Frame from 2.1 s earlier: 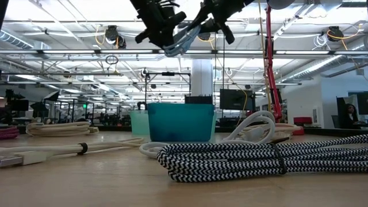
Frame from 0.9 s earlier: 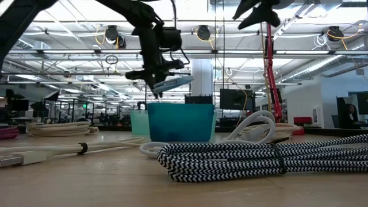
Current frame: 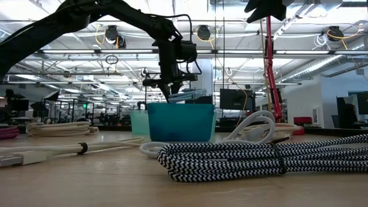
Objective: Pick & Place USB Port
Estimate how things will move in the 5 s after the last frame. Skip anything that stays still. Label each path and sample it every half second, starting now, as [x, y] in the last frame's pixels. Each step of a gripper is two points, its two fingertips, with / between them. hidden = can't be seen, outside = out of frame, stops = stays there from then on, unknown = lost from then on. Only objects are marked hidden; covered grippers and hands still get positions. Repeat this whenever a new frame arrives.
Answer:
light blue coiled cable: [187, 95] [189, 99] [191, 106] hidden hidden hidden hidden hidden hidden hidden hidden
robot's left gripper: [172, 105]/[174, 105] [174, 108]/[176, 108] [176, 117]/[178, 117] [176, 118]/[178, 118] [177, 126]/[179, 126] [174, 126]/[180, 126] [171, 115]/[179, 115] [196, 99]/[196, 98] [203, 100]/[203, 100] [207, 116]/[207, 116] [192, 111]/[192, 111]
robot's right gripper: [245, 14]/[248, 22] [246, 12]/[248, 20] [247, 10]/[249, 19] [248, 9]/[249, 18] [248, 10]/[249, 18] [247, 10]/[249, 18] [247, 10]/[249, 18] [247, 10]/[248, 18] [247, 10]/[249, 18] [250, 13]/[252, 21] [251, 19]/[253, 26]

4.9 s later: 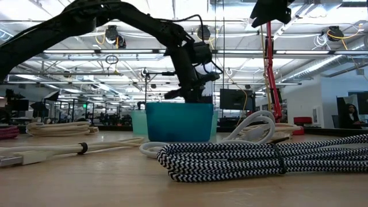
mint green plastic bin: [175, 123] [175, 123] [175, 123] [175, 123] [178, 123] [182, 123] stops
robot's left gripper: [201, 111]/[201, 111] [165, 120]/[165, 120] [166, 131]/[166, 131] [171, 131]/[171, 131] [174, 124]/[174, 124] [172, 70]/[172, 70] [163, 36]/[164, 36] [132, 20]/[132, 20] [68, 44]/[68, 44] [51, 91]/[52, 91] [51, 96]/[57, 96]
robot's right gripper: [251, 19]/[253, 26] [252, 16]/[254, 24] [254, 14]/[256, 21] [254, 14]/[256, 21] [255, 14]/[256, 22] [253, 12]/[254, 20] [253, 12]/[254, 20] [250, 15]/[253, 22] [243, 17]/[248, 25] [231, 19]/[235, 27] [230, 18]/[234, 27]

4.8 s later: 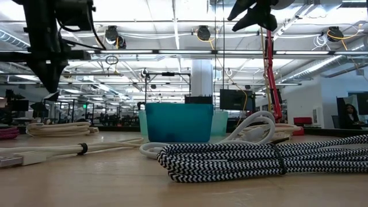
beige coiled cable: [61, 129] [61, 129] [61, 129] [62, 129] [72, 124] [101, 98] [149, 86] [185, 86] [197, 94] [182, 100] [173, 101]
robot's left gripper: [53, 94]/[55, 94] [48, 105]/[64, 107] [53, 118]/[66, 123] [38, 129]/[51, 133] [49, 137]/[52, 137] [85, 103]/[87, 103] [147, 79]/[149, 78] [172, 97]/[174, 96] [183, 102]/[185, 101] [167, 107]/[169, 107] [152, 107]/[154, 107]
robot's right gripper: [230, 21]/[234, 29] [232, 15]/[234, 25] [235, 14]/[236, 24] [235, 14]/[236, 24] [229, 9]/[230, 20] [229, 9]/[230, 20] [230, 10]/[231, 20] [234, 14]/[236, 24] [233, 13]/[234, 23] [235, 12]/[236, 22] [238, 14]/[239, 24]

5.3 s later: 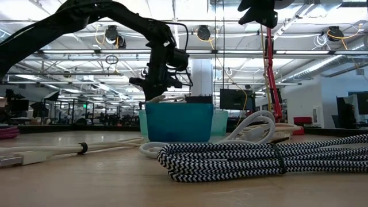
mint green plastic bin: [183, 123] [183, 123] [180, 123] [177, 123] [175, 123] stops
robot's left gripper: [150, 107]/[152, 107] [150, 116]/[152, 116] [141, 120]/[143, 121] [138, 116]/[141, 117] [135, 115]/[143, 118] [165, 82]/[172, 81] [161, 29]/[168, 22] [150, 0]/outside [142, 8]/outside [141, 5]/outside [137, 3]/outside
robot's right gripper: [240, 14]/[241, 24] [243, 22]/[244, 32] [244, 19]/[245, 30] [244, 19]/[245, 29] [244, 18]/[245, 28] [243, 13]/[244, 24] [244, 12]/[245, 23] [266, 65]/[269, 72] [261, 109]/[267, 113] [257, 135]/[263, 139] [254, 137]/[260, 140]

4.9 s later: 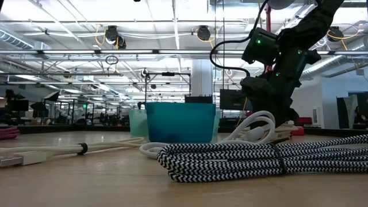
magenta coiled cable: [5, 133] [5, 133] [5, 133] [5, 133] [5, 133] [4, 133] [42, 121] [124, 93] [170, 90] [171, 102] [171, 105]
robot's left gripper: [137, 3]/outside [129, 7]/outside [52, 68]/[57, 70] outside outside outside/[1, 134] outside [125, 81]/[127, 80] [185, 94]/[186, 94] [180, 103]/[182, 103] [174, 106]/[177, 105]
robot's right gripper: [254, 137]/[260, 140] [246, 100]/[251, 107] [251, 41]/[253, 54] [266, 18]/[264, 34] [272, 9]/[268, 27] outside/[274, 14] outside/[280, 9] outside/[280, 8] outside/[278, 1] outside outside

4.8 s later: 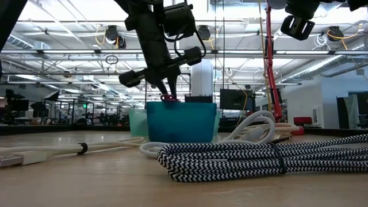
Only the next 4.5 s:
magenta coiled cable: [170, 100] [171, 110] [172, 120] [173, 128] stops
robot's left gripper: [175, 105]/[176, 105] [171, 107]/[182, 103] [187, 63]/[198, 53] outside outside outside outside outside outside [108, 65]/[112, 64]

